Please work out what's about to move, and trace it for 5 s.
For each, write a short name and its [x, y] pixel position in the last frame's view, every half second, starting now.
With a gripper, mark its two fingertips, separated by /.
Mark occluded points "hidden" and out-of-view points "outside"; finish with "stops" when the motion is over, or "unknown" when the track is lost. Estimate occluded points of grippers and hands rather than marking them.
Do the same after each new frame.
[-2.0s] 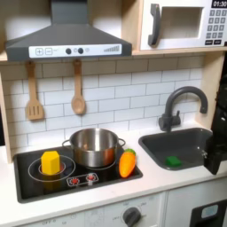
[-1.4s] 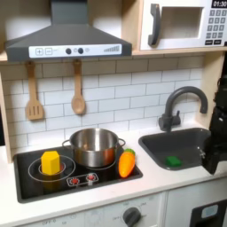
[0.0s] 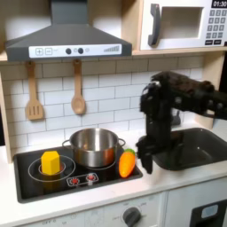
gripper: [150, 170]/[170, 163] [124, 174]/[146, 169] [115, 175]/[137, 172] [119, 177]/[141, 174] [119, 179]/[140, 176] [117, 183]/[137, 179] [114, 184]/[134, 181] [118, 180]/[138, 176] [119, 179]/[139, 175] [116, 174]/[135, 171] [114, 172]/[133, 170]

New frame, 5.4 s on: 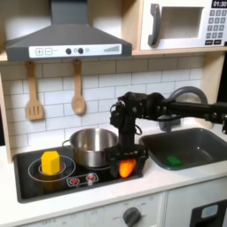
orange toy carrot: [128, 163] [128, 163] [128, 163] [128, 163] [127, 163] [127, 163] [127, 163] [130, 160] [130, 154] [124, 141] [109, 139]
gripper: [116, 174]/[136, 172] [119, 174]/[138, 173] [118, 174]/[138, 173] [118, 175]/[137, 173] [117, 174]/[137, 172] [118, 173]/[132, 172] [118, 173]/[132, 172] [122, 170]/[135, 168] [123, 164]/[137, 161] [119, 151]/[133, 147] [103, 150]/[117, 146]

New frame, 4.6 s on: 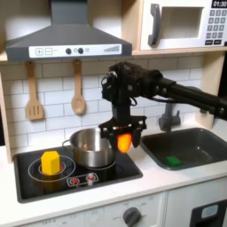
orange toy carrot: [123, 138] [105, 139] [90, 139] [91, 140] [96, 137] [100, 133] [102, 127] [104, 127] [107, 130] [109, 134] [110, 138]
steel pot: [94, 148] [94, 148] [94, 148] [98, 147] [106, 146] [109, 146] stops
gripper: [116, 149]/[130, 145] [99, 151]/[113, 146] [84, 150]/[97, 145] [82, 152]/[95, 147] [91, 149]/[104, 145] [93, 147]/[105, 143] [94, 137]/[106, 133] [100, 135]/[112, 131] [102, 137]/[115, 133] [103, 144]/[115, 140] [104, 146]/[116, 142]

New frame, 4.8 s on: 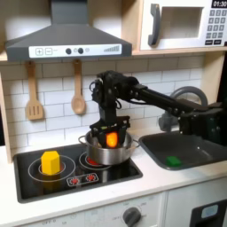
orange toy carrot: [111, 135] [110, 142] [109, 146] stops
gripper: [104, 145]/[116, 141] [104, 149]/[116, 144] [101, 149]/[117, 143] [99, 146]/[116, 139] [101, 133]/[118, 127] [101, 137]/[119, 130] [88, 150]/[107, 143] [76, 153]/[95, 146] [57, 159]/[77, 150] [45, 161]/[65, 152] [40, 165]/[59, 156]

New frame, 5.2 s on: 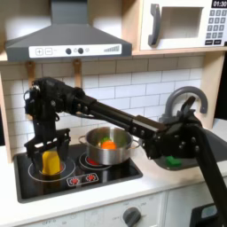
yellow hexagonal block: [50, 163] [50, 163] [50, 163] [50, 163] [50, 163] [51, 162] [53, 161] [53, 161] [54, 160] [46, 150] [40, 155]
gripper: [41, 167]/[60, 158] [48, 164]/[65, 156] [49, 161]/[66, 153] [45, 160]/[62, 152] [42, 161]/[59, 153] [44, 169]/[60, 160] [48, 170]/[64, 162] [51, 169]/[60, 163] [51, 168]/[60, 163] [43, 158]/[53, 153] [36, 163]/[46, 158]

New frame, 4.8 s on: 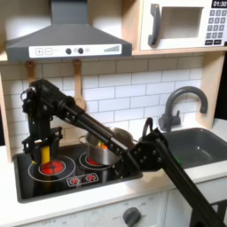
yellow hexagonal block: [41, 153] [39, 157] [40, 159] stops
gripper: [37, 161]/[48, 156] [35, 166]/[48, 160] [42, 159]/[59, 150] [54, 153]/[71, 143] [81, 157]/[97, 146] [111, 158]/[127, 148] [129, 156]/[147, 148] [126, 151]/[143, 144] [127, 147]/[143, 141] [118, 143]/[134, 137] [109, 139]/[124, 133]

